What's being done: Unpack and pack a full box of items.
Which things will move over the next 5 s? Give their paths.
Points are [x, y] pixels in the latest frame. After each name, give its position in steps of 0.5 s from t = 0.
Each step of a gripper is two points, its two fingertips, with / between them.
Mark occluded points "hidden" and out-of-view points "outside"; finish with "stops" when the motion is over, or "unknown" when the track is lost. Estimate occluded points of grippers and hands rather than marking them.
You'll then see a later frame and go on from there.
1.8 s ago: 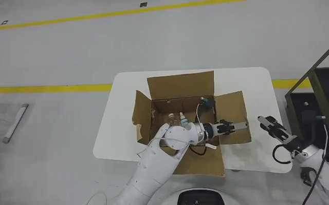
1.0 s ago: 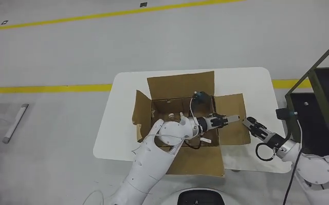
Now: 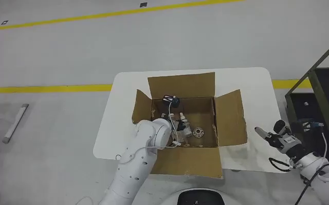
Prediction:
cardboard box: [185, 122] [185, 122] [185, 122] [185, 122] [185, 122] [184, 122] [182, 123] [182, 123] [182, 123] [191, 120] [201, 117]
clear plastic bottle: [175, 129] [175, 129] [174, 129] [173, 129] [173, 130] hidden hidden hidden [174, 129] [177, 122] [181, 114]
small white spray bottle: [186, 125] [186, 125] [186, 125] [186, 125] [186, 125] [184, 124] [183, 124] [183, 125] [183, 125] [191, 122] [202, 119]
round metal flange: [198, 133] [198, 133] [198, 133] [198, 133] [198, 133] [198, 133] [197, 132] [197, 133] [197, 133] [204, 131] [213, 128]
robot's left gripper: [163, 117]/[190, 126] [166, 120]/[192, 129] [161, 125]/[187, 130] [160, 125]/[185, 128] [157, 126]/[183, 129] [153, 125]/[177, 126] [157, 130]/[175, 130] [162, 128]/[177, 128] [169, 124]/[183, 126] [172, 120]/[186, 123] [174, 113]/[189, 115]
robot's right gripper: [253, 130]/[278, 123] [268, 126]/[269, 125] [266, 130]/[267, 129] [264, 131]/[265, 131] [263, 130]/[264, 130] [262, 129]/[264, 128] [260, 129]/[262, 128] [258, 125]/[269, 121] [243, 125]/[247, 123] [235, 126]/[236, 126] [256, 118]/[256, 118]

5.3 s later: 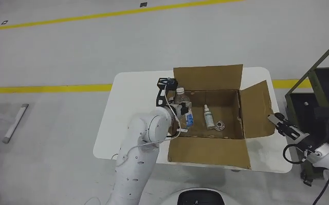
clear plastic bottle: [184, 109] [172, 92] [144, 89] [140, 115] [149, 132] [154, 142] [156, 142] stops
robot's left gripper: [175, 103]/[191, 105] [163, 85]/[181, 85] [130, 79]/[148, 78] [130, 111]/[146, 110] [140, 125]/[154, 125] [145, 131]/[159, 132] [140, 128]/[167, 129] [136, 126]/[164, 122] stops
robot's right gripper: [267, 115]/[269, 116] [270, 115]/[282, 117] [273, 115]/[284, 116] [276, 117]/[286, 117] [282, 121]/[290, 122] [289, 124]/[295, 124] [286, 121]/[299, 113] [235, 122]/[260, 105] [215, 118]/[239, 102] [210, 121]/[235, 103] [203, 114]/[230, 102]

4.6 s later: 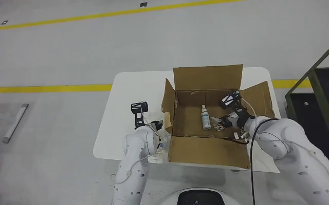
small white spray bottle: [206, 118] [206, 118] [206, 118] [206, 118] [205, 117] [204, 116] [211, 108] [230, 93] [253, 97] [279, 113] [280, 136]
robot's right gripper: [209, 121]/[234, 103] [202, 113]/[228, 101] [201, 113]/[227, 101] [195, 124]/[220, 112] [197, 124]/[211, 117] [202, 121]/[207, 118] [200, 113]/[206, 111] [222, 97]/[230, 95] [260, 87]/[268, 85] [286, 109]/[295, 109] [274, 141]/[283, 141]

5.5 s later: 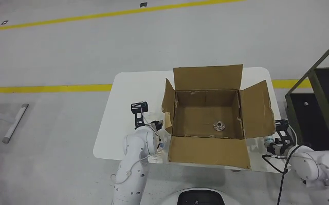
robot's right gripper: [266, 144]/[274, 144] [262, 146]/[277, 144] [292, 116]/[303, 116] [271, 93]/[272, 93] [216, 109]/[220, 106] [211, 123]/[223, 114] [213, 126]/[222, 119] [212, 127]/[222, 120] [213, 128]/[222, 122] [207, 123]/[211, 121] [205, 123]/[209, 120]

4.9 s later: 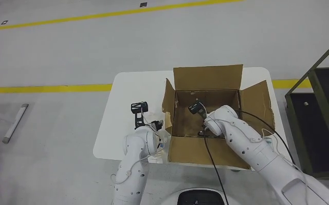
round metal flange: hidden hidden hidden [207, 119] [214, 101] [216, 101] [266, 76] [303, 94] [299, 117] [287, 138] [280, 143]
robot's right gripper: [206, 124]/[209, 121] [205, 125]/[214, 119] [207, 125]/[212, 122] [205, 116]/[208, 115] [214, 101]/[217, 100] [216, 100]/[218, 100] [260, 72]/[262, 72] [310, 91]/[315, 92] [294, 124]/[299, 124] [286, 140]/[291, 140] [280, 142]/[284, 142]

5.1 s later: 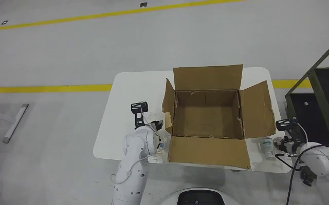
clear plastic bottle: [157, 141] [157, 141] [157, 141] [157, 141] [156, 141] [157, 141] [158, 140] [157, 139] [158, 139] [156, 136] [134, 120]
robot's left gripper: [136, 126]/[164, 122] [136, 126]/[164, 122] [136, 126]/[164, 122] [133, 126]/[161, 122] [125, 138]/[153, 136] [133, 139]/[161, 141] [138, 136]/[164, 140] [141, 138]/[167, 144] [146, 142]/[167, 145] [149, 140]/[161, 141] [130, 125]/[143, 123]
robot's right gripper: [278, 143]/[284, 142] [271, 140]/[292, 136] [282, 102]/[307, 99] [285, 91]/[286, 91] [279, 89]/[279, 89] [278, 89]/[278, 89] [277, 91]/[278, 91] [275, 91]/[275, 91] [277, 91]/[277, 91] [275, 91]/[276, 91] [273, 90]/[273, 90]

